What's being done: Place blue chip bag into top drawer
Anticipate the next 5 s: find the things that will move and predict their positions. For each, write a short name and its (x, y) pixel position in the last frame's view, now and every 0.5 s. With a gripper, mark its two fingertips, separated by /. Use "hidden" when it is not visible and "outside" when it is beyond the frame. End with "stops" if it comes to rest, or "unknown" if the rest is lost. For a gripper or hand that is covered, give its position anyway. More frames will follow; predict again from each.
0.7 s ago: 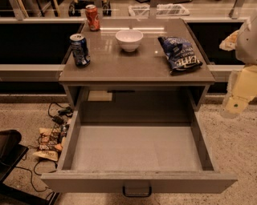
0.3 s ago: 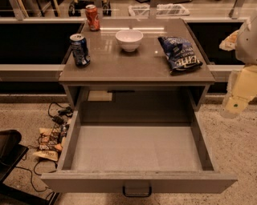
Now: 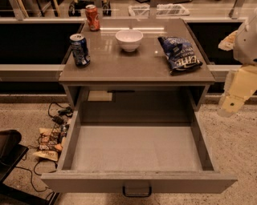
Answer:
blue chip bag: (179, 54) (179, 54) (179, 54) (179, 54) (179, 54) (179, 54) (179, 55) (179, 56) (178, 56) (180, 60) (181, 60)
robot gripper with yellow fingers: (224, 114)/(220, 46) (207, 96)/(212, 36) (191, 76)/(204, 22) (178, 71)/(200, 28) (172, 68)/(198, 28) (163, 65)/(188, 29) (158, 63)/(182, 32) (156, 61)/(177, 35) (153, 59)/(173, 39) (160, 55)/(164, 47) (161, 54)/(163, 48)

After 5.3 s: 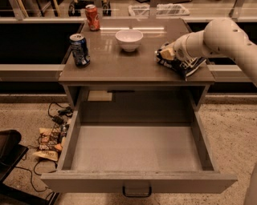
blue chip bag: (181, 60) (172, 44) (168, 49) (166, 65) (166, 89) (167, 111) (167, 114) (157, 117) (128, 127) (119, 133) (116, 135)
robot gripper with yellow fingers: (161, 53)/(163, 48) (153, 33)/(155, 28) (150, 36)/(152, 30) (151, 50)/(153, 44) (153, 75)/(154, 68) (154, 99)/(155, 92) (153, 102)/(155, 96) (151, 104)/(155, 95) (147, 109)/(157, 92) (147, 117)/(165, 85) (166, 110)/(181, 67)

